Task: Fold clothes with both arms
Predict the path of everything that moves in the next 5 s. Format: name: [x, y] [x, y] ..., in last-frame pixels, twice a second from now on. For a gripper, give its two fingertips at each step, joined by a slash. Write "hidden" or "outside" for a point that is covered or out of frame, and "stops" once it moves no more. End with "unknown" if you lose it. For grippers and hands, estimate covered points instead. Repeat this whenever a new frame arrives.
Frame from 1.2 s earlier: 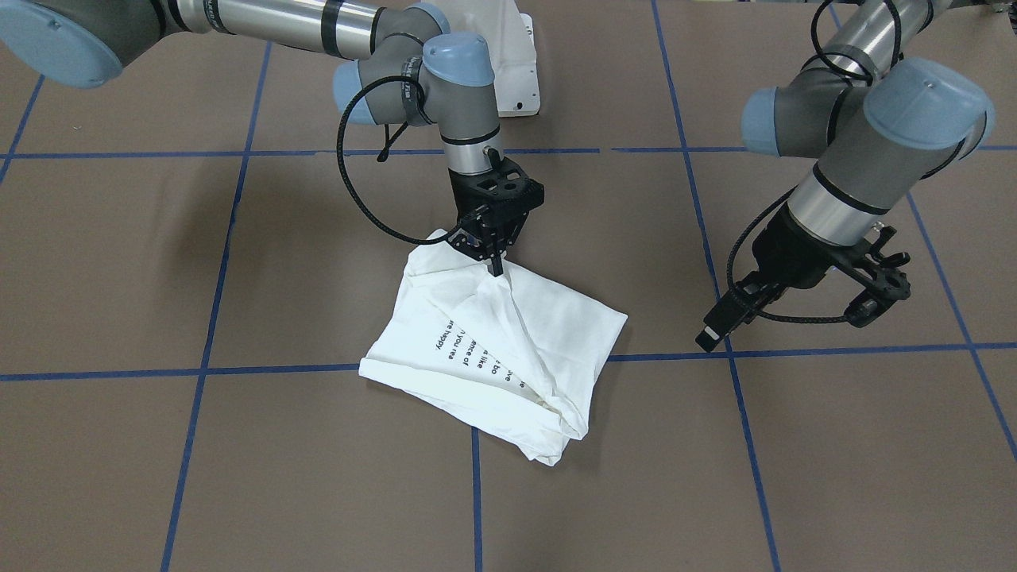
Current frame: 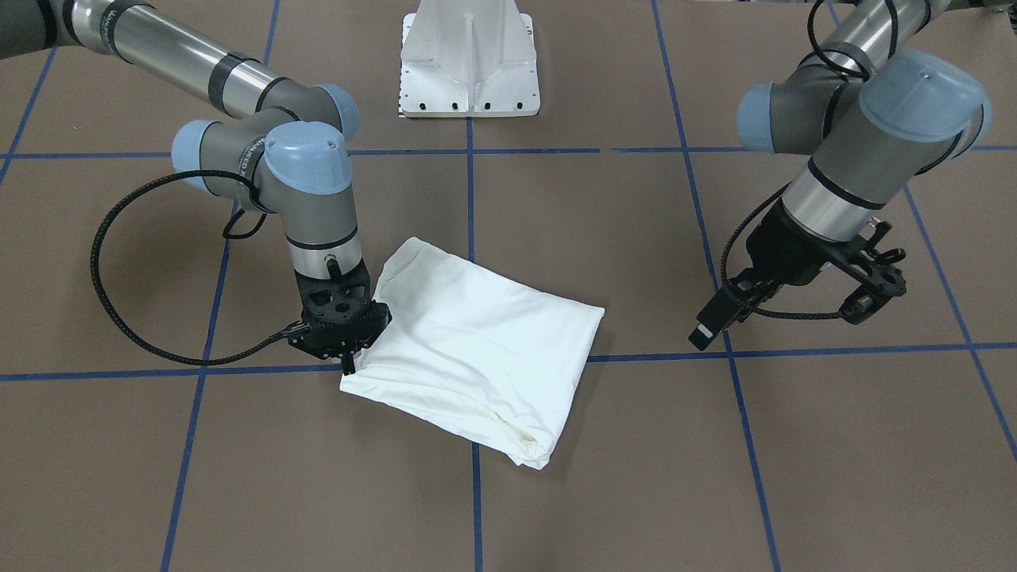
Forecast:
robot's left gripper: [734, 321]/[696, 345] [734, 321]/[696, 345] [752, 324]/[711, 345] [913, 317]/[853, 321] outside outside outside outside outside outside outside
robot's right gripper: [351, 370]/[351, 370] [347, 378]/[328, 383] [318, 389]/[246, 410] [81, 411]/outside outside outside outside outside outside outside outside

